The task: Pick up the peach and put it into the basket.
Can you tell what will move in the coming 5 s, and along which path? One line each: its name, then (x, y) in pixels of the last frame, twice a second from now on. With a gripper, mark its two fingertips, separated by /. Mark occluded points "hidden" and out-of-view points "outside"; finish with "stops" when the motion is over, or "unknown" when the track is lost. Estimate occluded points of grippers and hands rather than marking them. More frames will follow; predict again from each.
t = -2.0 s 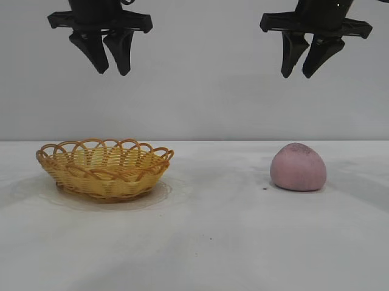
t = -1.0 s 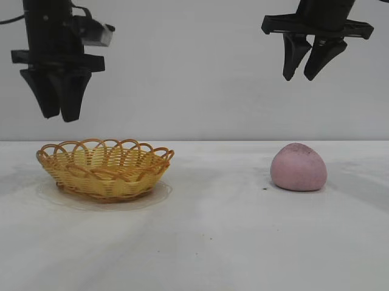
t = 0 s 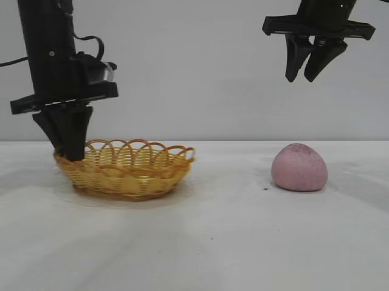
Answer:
yellow wicker basket: (125, 169) (177, 161) (191, 175) stops
left gripper: (64, 158)/(75, 160) (104, 159)/(116, 153) (112, 175)/(126, 166) (85, 174)/(122, 155) (16, 149)/(53, 142) outside outside outside outside outside outside
right gripper: (290, 82)/(310, 81) (291, 82)/(311, 82) (291, 83)/(311, 82) (291, 83)/(311, 83) (292, 84)/(311, 84) (292, 85)/(312, 84) (291, 86)/(311, 86) (291, 88)/(311, 87) (293, 108)/(312, 109) (296, 139)/(315, 141) (298, 152)/(312, 151)

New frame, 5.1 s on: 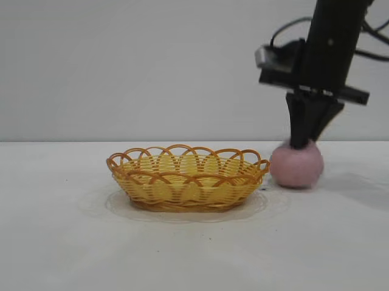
pink peach: (296, 164) (236, 155) (191, 152) (195, 166) stops
right gripper: (297, 148)/(310, 145) (236, 139)/(249, 135) (188, 130)/(204, 128) (183, 125)/(206, 130) (268, 87)/(291, 91) (359, 108)/(382, 109) outside outside outside outside outside

